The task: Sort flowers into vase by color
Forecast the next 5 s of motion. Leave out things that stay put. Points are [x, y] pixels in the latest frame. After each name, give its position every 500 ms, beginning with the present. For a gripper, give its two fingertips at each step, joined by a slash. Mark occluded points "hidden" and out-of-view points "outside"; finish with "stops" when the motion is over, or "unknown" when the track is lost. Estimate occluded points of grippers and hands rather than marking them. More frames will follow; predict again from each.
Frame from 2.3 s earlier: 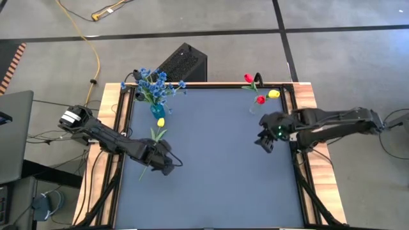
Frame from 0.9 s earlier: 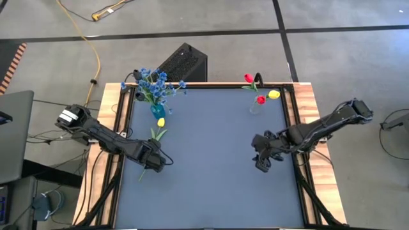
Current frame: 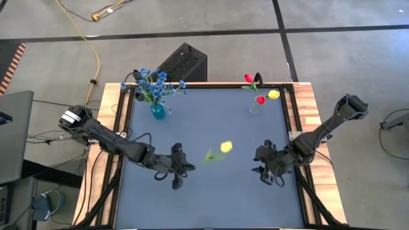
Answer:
yellow tulip with green stem: [210, 157] [212, 147] [214, 146] [216, 151] [218, 156] [224, 151] [236, 132] [255, 113] [284, 94] [296, 84] [290, 77]
robot's left gripper: [195, 168]/[195, 168] [207, 160]/[207, 160] [208, 159]/[208, 159] [213, 155]/[213, 155] [214, 154]/[214, 154] [213, 155]/[213, 155] [212, 143]/[212, 147] [204, 140]/[206, 148] stops
robot's right gripper: [252, 170]/[254, 161] [237, 164]/[238, 153] [229, 159]/[230, 145] [215, 151]/[219, 138] [214, 148]/[215, 142] [214, 148]/[214, 148] [221, 135]/[221, 135] [259, 113]/[259, 113] [280, 102]/[280, 102] [293, 88]/[294, 88] [289, 80]/[289, 80]

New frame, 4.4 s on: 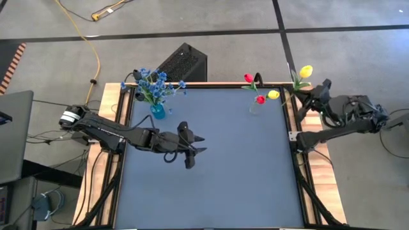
yellow tulip with green stem: [297, 85] [291, 78] [285, 72] [280, 67] [273, 66] [266, 73] [263, 78] [261, 77] [271, 81] stops
robot's left gripper: [205, 140]/[207, 148] [206, 140]/[208, 148] [206, 144]/[207, 151] [206, 143]/[207, 151] [206, 143]/[207, 151] [206, 142]/[208, 150] [206, 142]/[208, 150] [206, 142]/[208, 150] [206, 142]/[207, 150] [198, 144]/[198, 153] [194, 150]/[194, 158]
robot's right gripper: [292, 91]/[292, 90] [292, 81]/[293, 80] [284, 72]/[284, 72] [275, 72]/[275, 71] [272, 72]/[272, 72] [268, 77]/[268, 76] [264, 84]/[265, 84] [263, 87]/[267, 84] [274, 98]/[279, 93] [272, 112]/[273, 107] [266, 122]/[265, 118]

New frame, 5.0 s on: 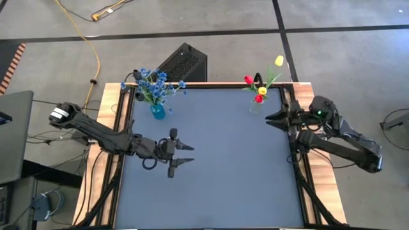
robot's left gripper: [194, 150]/[194, 158] [191, 142]/[191, 149] [182, 128]/[183, 136] [174, 130]/[175, 137] [165, 127]/[166, 134] [162, 131]/[162, 137] [158, 131]/[159, 136] stops
robot's right gripper: [266, 122]/[265, 118] [256, 127]/[255, 123] [246, 130]/[246, 126] [241, 131]/[241, 127] [245, 126]/[245, 123] [246, 127]/[247, 124] [252, 126]/[252, 126] stops

